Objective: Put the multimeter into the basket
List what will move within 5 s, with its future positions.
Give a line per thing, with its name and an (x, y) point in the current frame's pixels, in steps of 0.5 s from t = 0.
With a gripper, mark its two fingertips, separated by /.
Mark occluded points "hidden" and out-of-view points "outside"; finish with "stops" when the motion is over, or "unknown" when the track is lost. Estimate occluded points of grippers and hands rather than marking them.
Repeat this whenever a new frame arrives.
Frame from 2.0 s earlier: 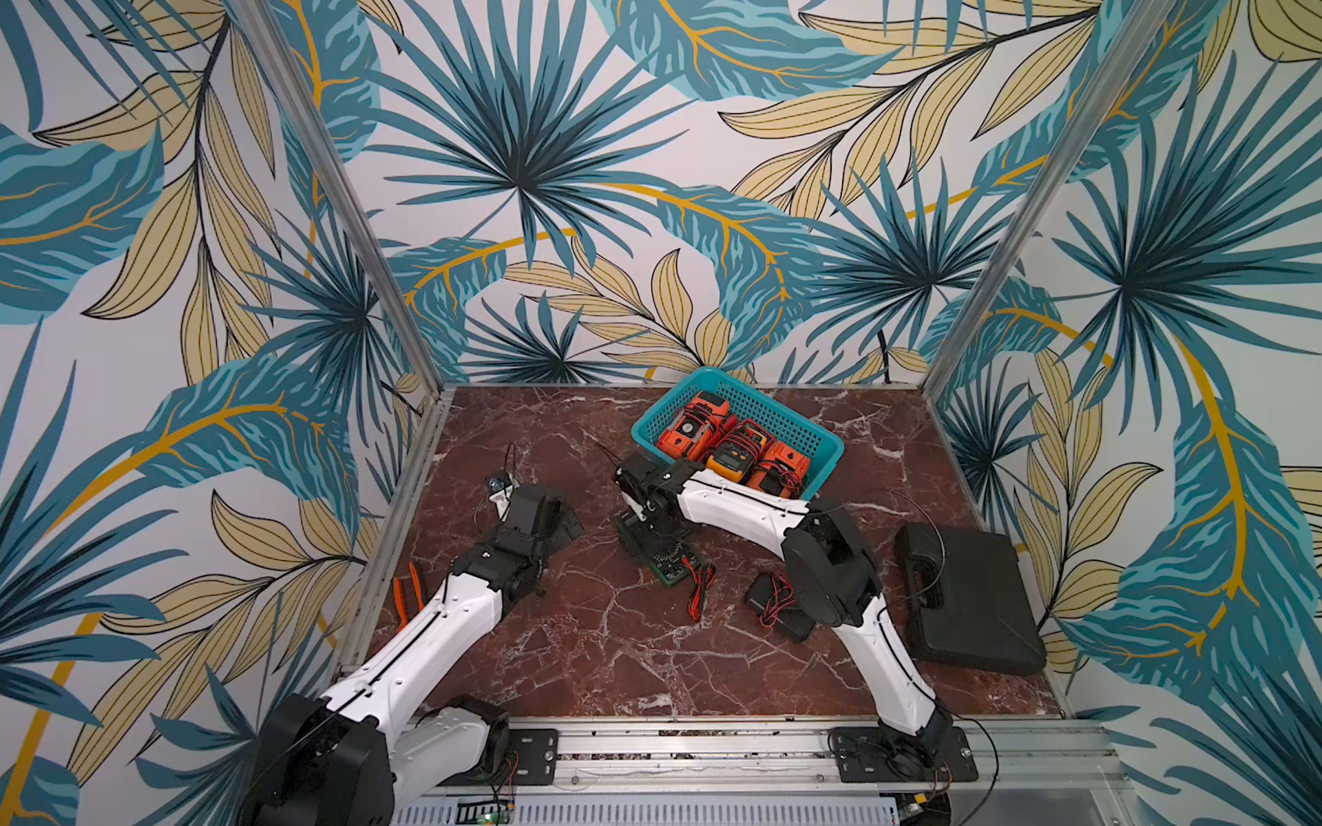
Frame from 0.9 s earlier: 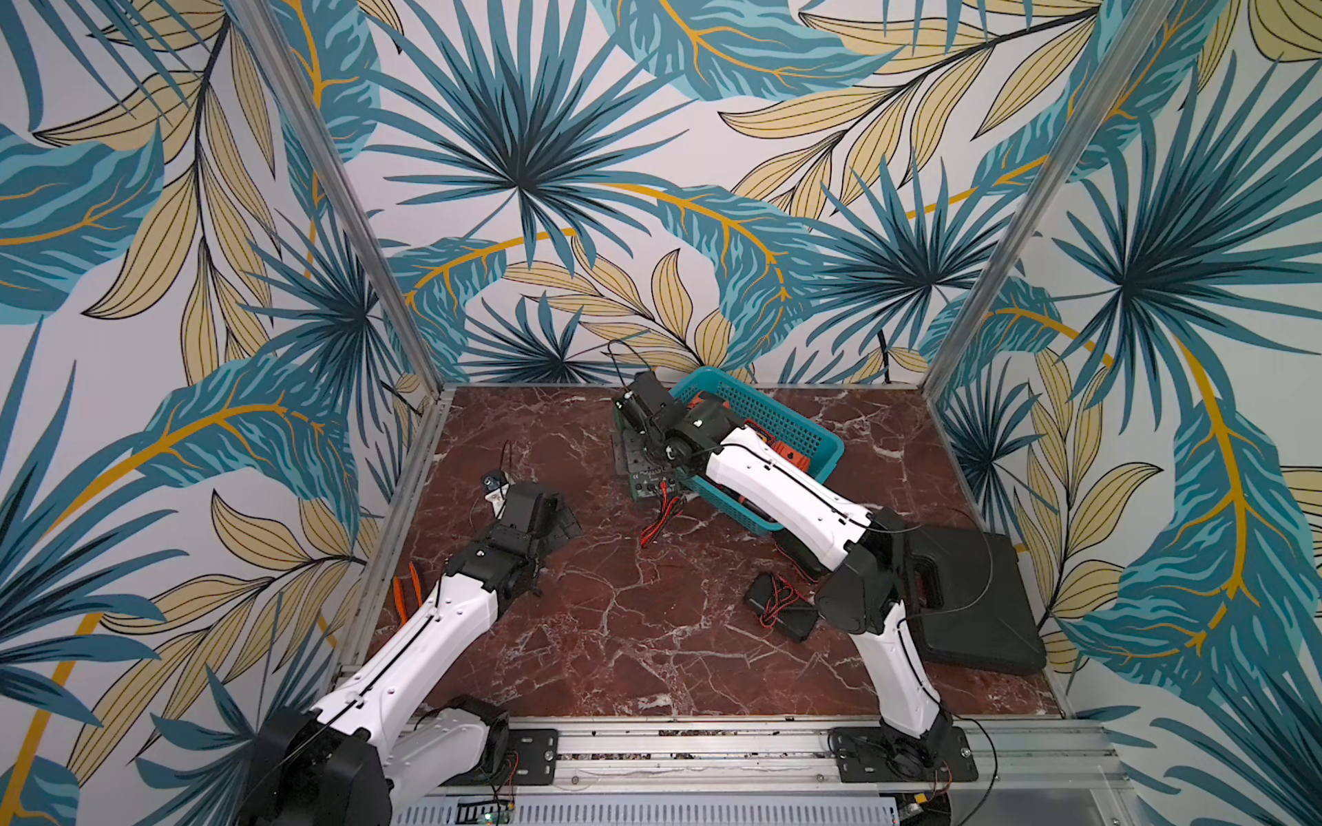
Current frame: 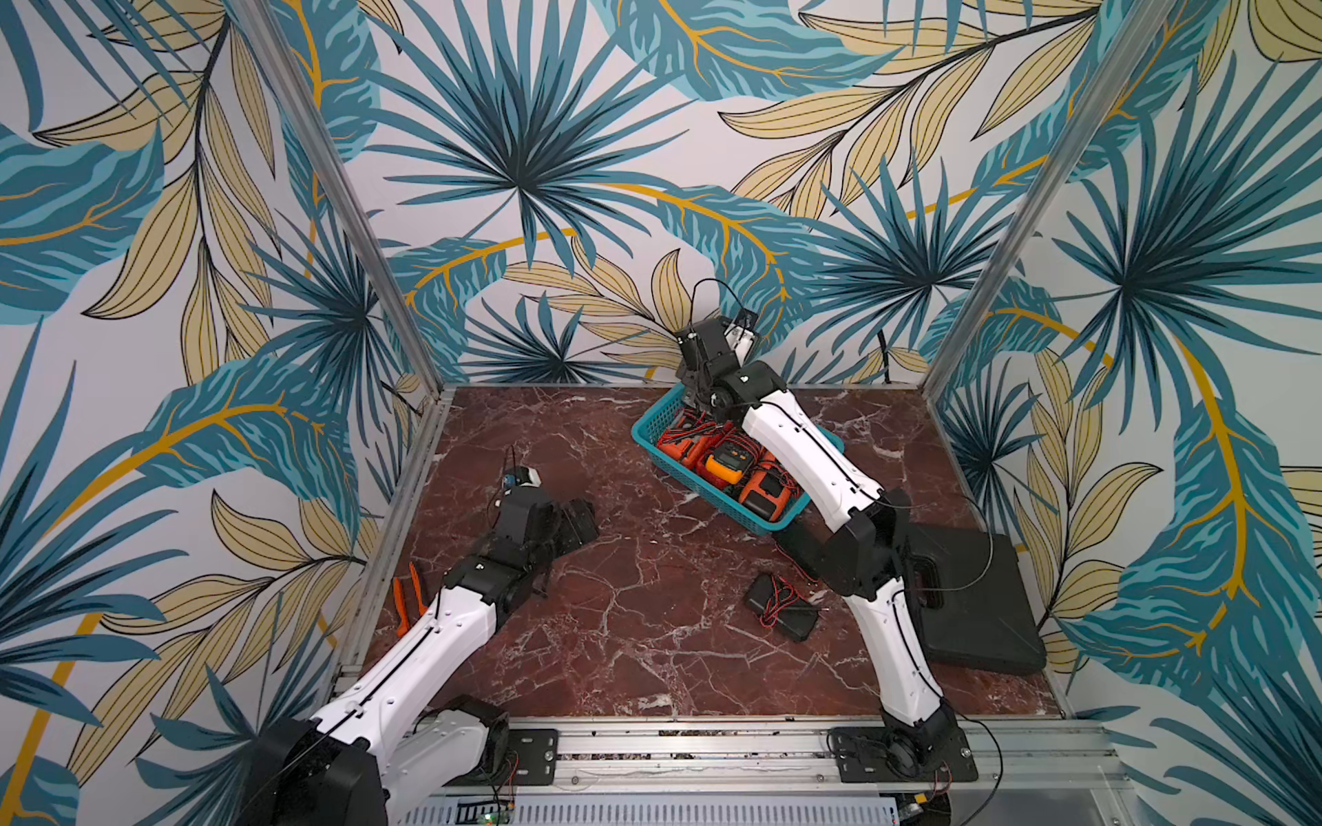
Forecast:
dark green multimeter with dial: (702, 388) (701, 405) (705, 419) stops
left gripper: (599, 531)/(589, 504) (609, 532)/(599, 504) stops
right gripper: (688, 390)/(719, 396) (686, 407)/(717, 414) (686, 424)/(717, 432) (686, 427)/(717, 436) (686, 424)/(722, 436) (713, 434)/(745, 449) (755, 536)/(784, 544) (750, 594)/(788, 599) (742, 611)/(782, 615) (737, 605)/(776, 604) (722, 600)/(765, 593)

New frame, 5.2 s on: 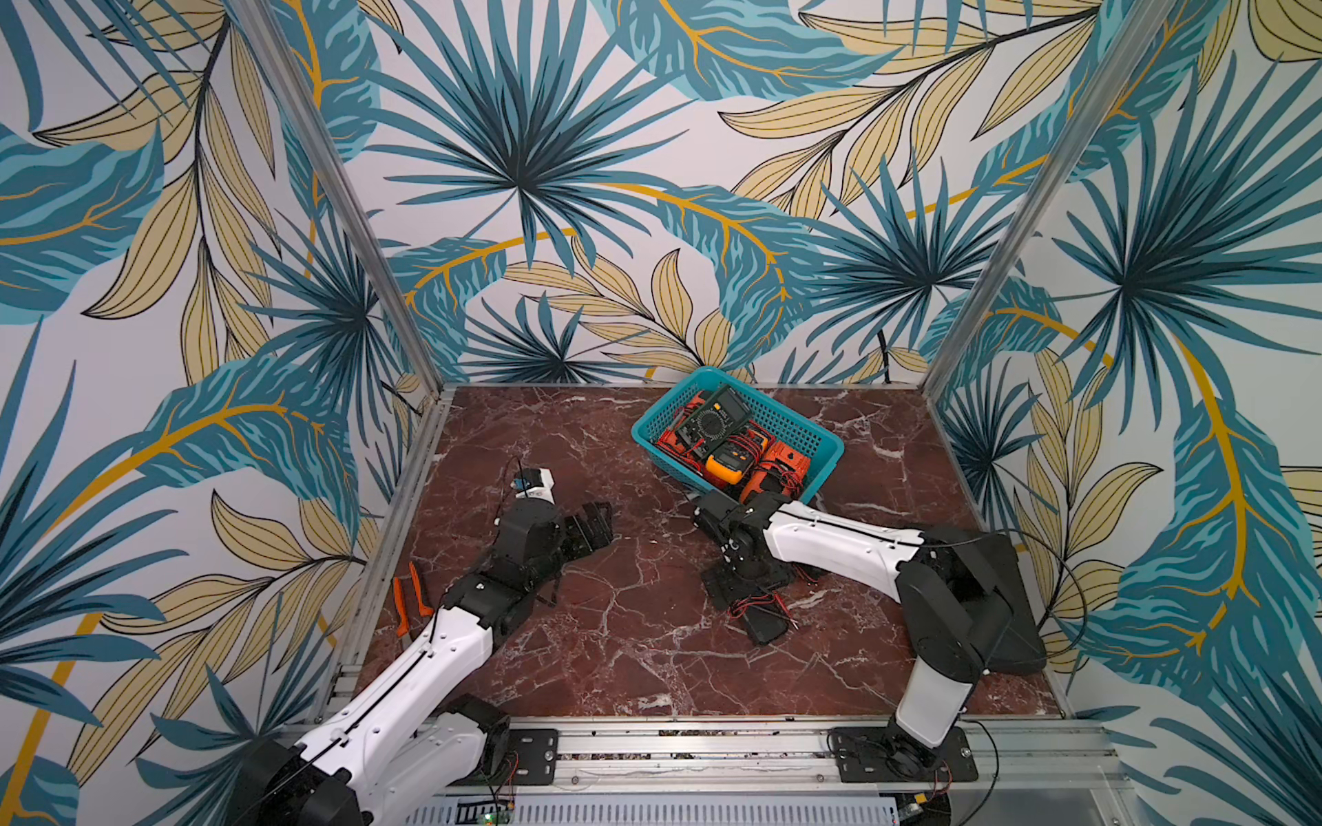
black multimeter wrapped in red leads: (756, 609) (747, 597) (733, 539) (746, 484) (761, 470) (767, 480) stops
right gripper: (715, 599)/(760, 591) (723, 601)/(764, 593) (715, 537)/(754, 533) (726, 486)/(764, 489) (742, 472)/(779, 479) (746, 482)/(783, 491) (746, 488)/(788, 501) (751, 479)/(794, 495) stops

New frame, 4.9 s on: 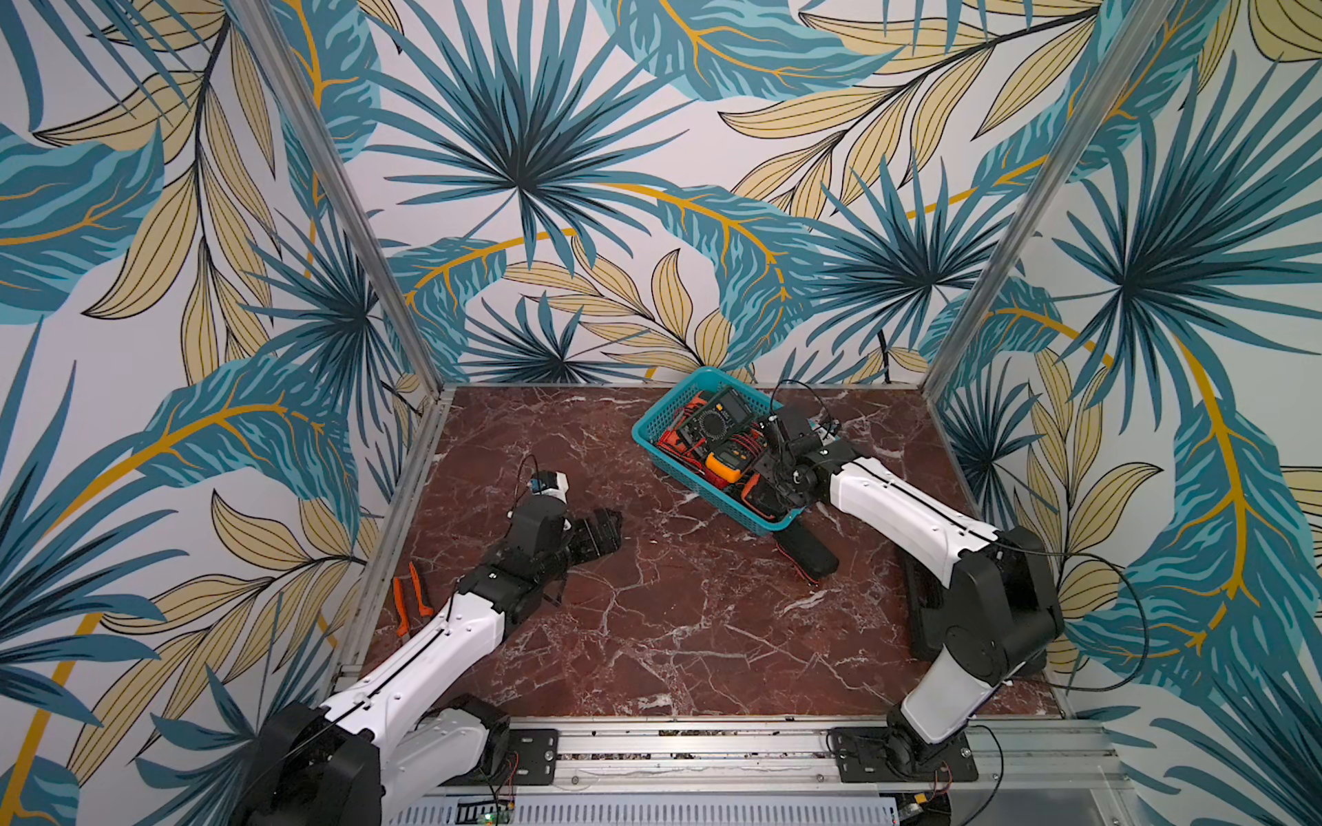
slim black multimeter: (804, 547) (804, 547) (804, 547) (801, 550) (793, 556) (787, 560) (787, 560) (789, 560) (801, 562) (777, 518) (715, 449)
left gripper: (622, 541)/(616, 510) (622, 541)/(616, 510) (624, 541)/(618, 510) (624, 542)/(618, 511) (624, 543)/(618, 512) (624, 543)/(618, 512) (624, 543)/(618, 512) (624, 543)/(618, 512) (628, 541)/(622, 510) (653, 514)/(655, 489) (692, 504)/(693, 479)
right gripper: (756, 479)/(797, 498) (767, 481)/(805, 506) (827, 509)/(855, 536) (822, 528)/(848, 555) (808, 538)/(829, 567) (795, 547)/(810, 578) (780, 551)/(791, 583) (779, 551)/(787, 584) (797, 558)/(801, 589) (781, 533)/(785, 558) (726, 481)/(728, 503)

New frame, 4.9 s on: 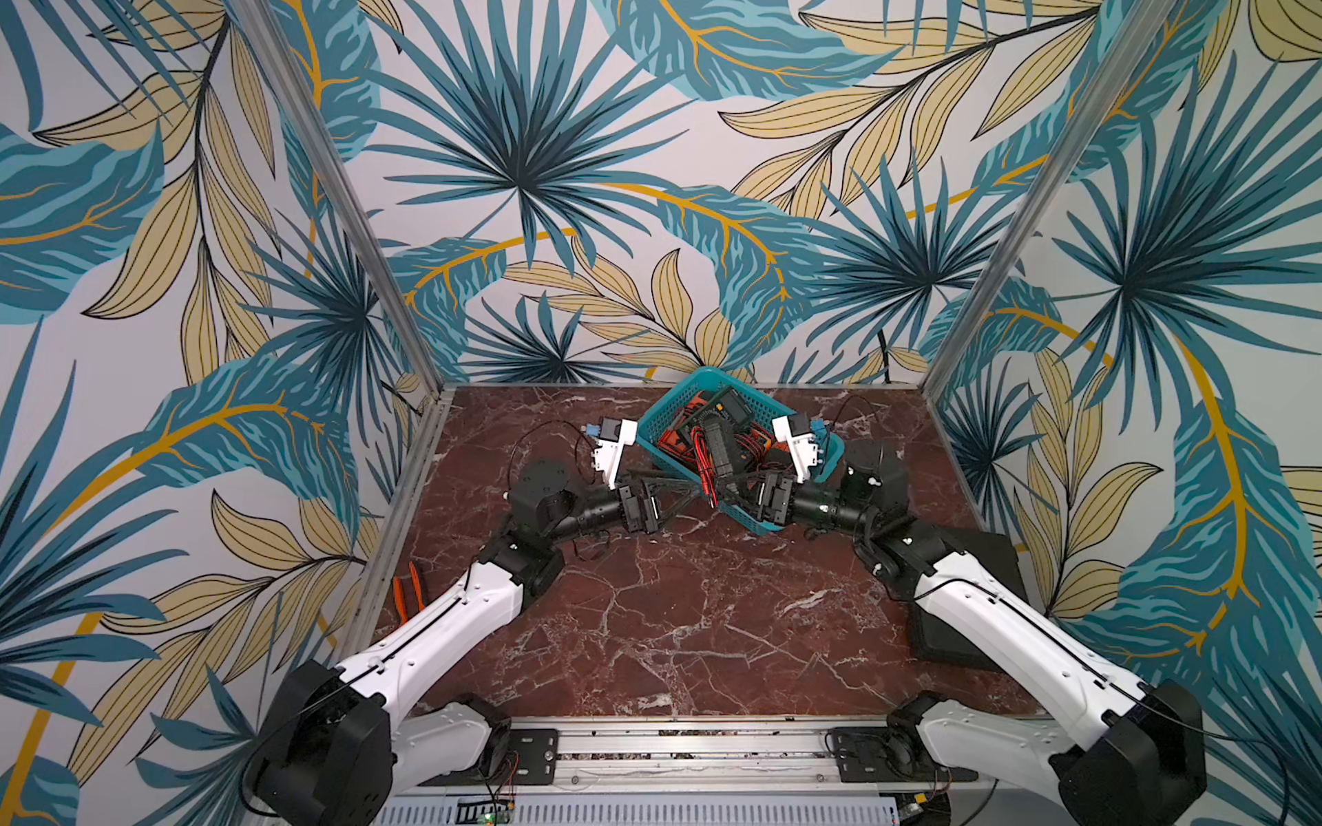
slim black multimeter: (719, 448) (698, 452) (691, 444) (675, 414) (699, 417) (717, 425) (731, 432) stops
left gripper: (688, 510)/(692, 485) (706, 479)/(696, 456) (703, 465)/(693, 444) (682, 433)/(677, 411) (706, 430)/(703, 409) (719, 438)/(723, 418) (727, 446)/(740, 427) (731, 456)/(750, 438) (716, 447)/(742, 424) (632, 452)/(630, 423) (565, 508)/(558, 479)
right gripper: (729, 481)/(731, 502) (713, 481)/(717, 506) (702, 474)/(708, 501) (750, 484)/(746, 513) (804, 486)/(797, 518) (816, 484)/(809, 518) (818, 483)/(810, 518) (822, 481)/(814, 516) (830, 479)/(822, 514) (859, 477)/(870, 510) (866, 512)/(867, 541)

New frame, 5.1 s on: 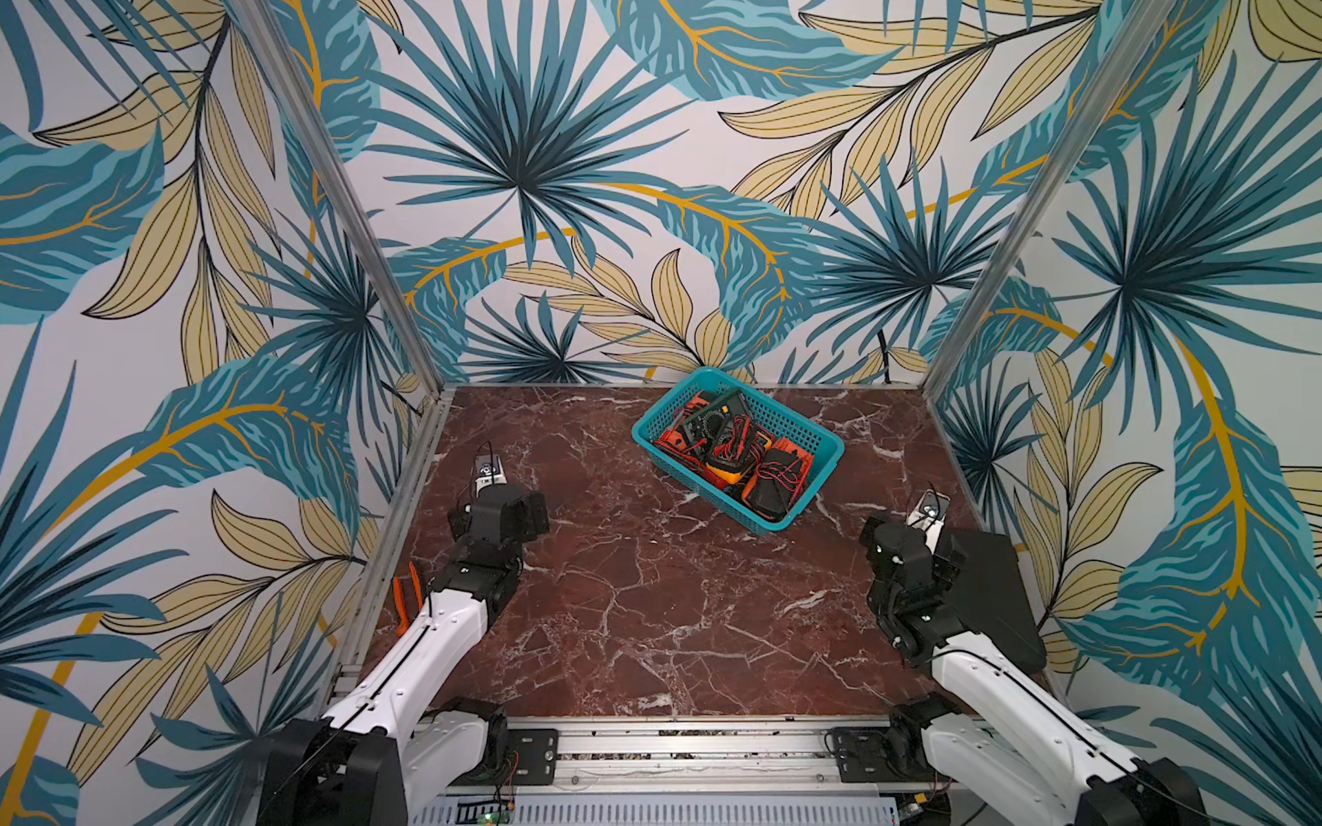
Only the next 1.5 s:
right gripper: (867, 522)/(866, 549) (859, 508)/(853, 535) (843, 506)/(839, 535) (843, 502)/(837, 533)

